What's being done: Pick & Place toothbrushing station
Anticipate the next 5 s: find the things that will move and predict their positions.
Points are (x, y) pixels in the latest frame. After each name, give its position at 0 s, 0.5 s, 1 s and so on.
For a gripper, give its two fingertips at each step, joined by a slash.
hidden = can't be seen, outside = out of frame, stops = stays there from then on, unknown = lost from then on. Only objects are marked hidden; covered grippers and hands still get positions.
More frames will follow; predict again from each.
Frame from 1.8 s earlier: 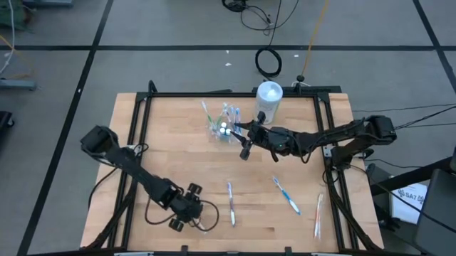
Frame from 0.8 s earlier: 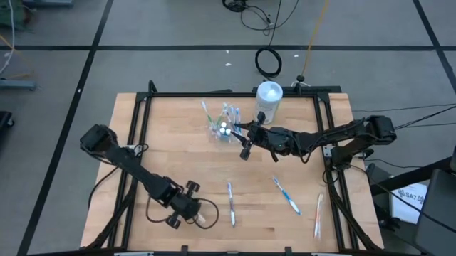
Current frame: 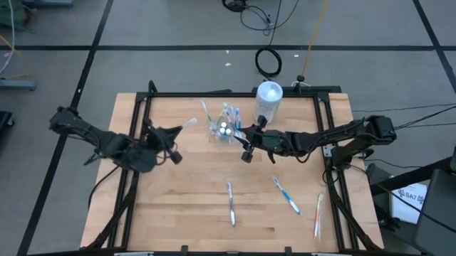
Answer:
white wrapped toothbrush: (178, 129) (197, 123) (202, 115) (212, 117) (214, 122) stops
robot's left gripper: (183, 127)/(183, 127) (201, 122)/(201, 122) (200, 110)/(200, 110) (213, 111)/(213, 111) (212, 118)/(213, 118) (210, 120)/(211, 120) (209, 118)/(214, 123) (205, 114)/(210, 120) (211, 138)/(213, 145) (211, 145)/(212, 151) (211, 145)/(212, 152)
robot's right gripper: (234, 136)/(237, 130) (235, 136)/(237, 130) (235, 136)/(237, 130) (234, 135)/(237, 130) (235, 136)/(238, 130) (235, 136)/(238, 131) (235, 149)/(238, 140) (238, 166)/(241, 156) (229, 192)/(229, 182) (226, 196)/(229, 187) (226, 194)/(230, 186)

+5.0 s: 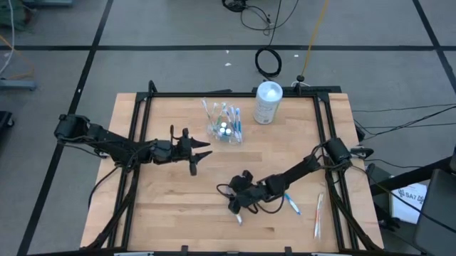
purple and white toothbrush: (234, 206) (233, 182) (231, 158) (230, 134) (226, 125) (222, 117) (229, 117) (233, 122) stops
robot's left gripper: (211, 145)/(212, 152) (210, 145)/(212, 152) (210, 146)/(212, 153) (208, 148)/(210, 155) (208, 149)/(210, 155) (208, 149)/(209, 156) (208, 151)/(209, 158) stops
robot's right gripper: (226, 194)/(230, 186) (228, 191)/(230, 187) (224, 184)/(224, 183) (229, 134)/(229, 134) (229, 117)/(229, 116) (219, 113)/(219, 113) (227, 111)/(227, 111) (232, 121)/(232, 121) (234, 126)/(234, 126) (242, 124)/(243, 123) (238, 126)/(245, 123)

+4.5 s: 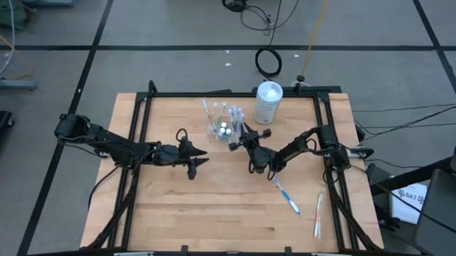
blue and white toothbrush: (286, 196) (286, 196) (286, 196) (286, 196) (286, 196) (286, 196) (286, 196) (283, 194) (263, 185) (236, 164) (225, 160)
robot's left gripper: (207, 153)/(209, 159) (207, 154)/(209, 159) (207, 154)/(209, 159) (207, 154)/(209, 159) (207, 153)/(209, 159) (207, 149)/(209, 155) (206, 148)/(209, 153) (206, 149)/(209, 154) (211, 160)/(211, 166) (214, 159)/(213, 166) (218, 155)/(217, 167)
robot's right gripper: (242, 124)/(243, 123) (238, 126)/(245, 123) (249, 156)/(258, 149) (262, 182)/(268, 172) (261, 181)/(264, 172) (267, 200)/(269, 193) (279, 191)/(284, 185) (279, 186)/(281, 183) (254, 179)/(254, 179) (232, 163)/(232, 163) (223, 157)/(223, 157)

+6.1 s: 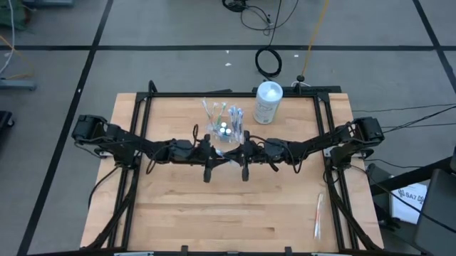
blue and white toothbrush: (225, 157) (224, 158) (214, 147) (201, 125) (203, 121) (207, 122) (207, 124) stops
robot's left gripper: (229, 157)/(230, 160) (228, 159)/(228, 160) (220, 148)/(220, 149) (201, 122)/(201, 122) (208, 120)/(209, 121) (206, 120)/(210, 123) (199, 122)/(204, 128) (202, 135)/(205, 141) (204, 146)/(207, 154) stops
robot's right gripper: (223, 154)/(223, 154) (224, 155)/(224, 154) (229, 159)/(230, 153) (231, 160)/(232, 153) (230, 160)/(231, 153) (230, 160)/(231, 153) (230, 160)/(231, 153) (228, 161)/(229, 154) (232, 178)/(232, 172) (281, 208)/(284, 204) (311, 214)/(317, 212)

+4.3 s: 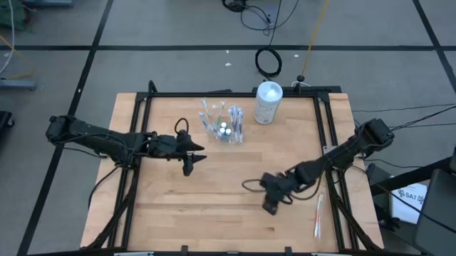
orange wrapped toothbrush: (318, 216) (318, 216) (318, 216) (318, 216) (314, 211) (280, 181) (246, 142) (239, 125) (242, 126) stops
robot's left gripper: (205, 149)/(207, 156) (205, 147)/(207, 155) (205, 147)/(207, 155) (206, 147)/(208, 154) (206, 147)/(208, 154) (206, 146)/(208, 154) (206, 144)/(208, 152) (206, 144)/(208, 152) (205, 145)/(207, 153) (199, 142)/(202, 150) (181, 134)/(183, 143)
robot's right gripper: (261, 201)/(263, 197) (306, 214)/(311, 211) (318, 211)/(324, 209) (317, 207)/(322, 205) (313, 207)/(314, 206) (274, 180)/(274, 180) (242, 141)/(242, 140) (236, 123)/(237, 122) (239, 129)/(239, 128) (242, 133)/(246, 127) (266, 150)/(266, 144)

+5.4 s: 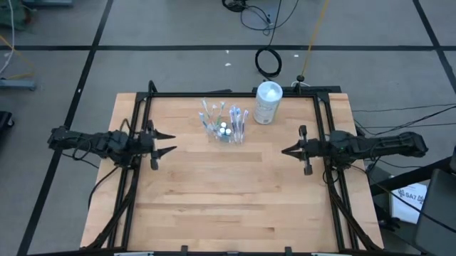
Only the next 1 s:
robot's left gripper: (176, 137)/(178, 147) (176, 142)/(177, 152) (178, 147)/(178, 156)
robot's right gripper: (282, 152)/(282, 151) (290, 159)/(290, 159) (288, 163)/(288, 163)

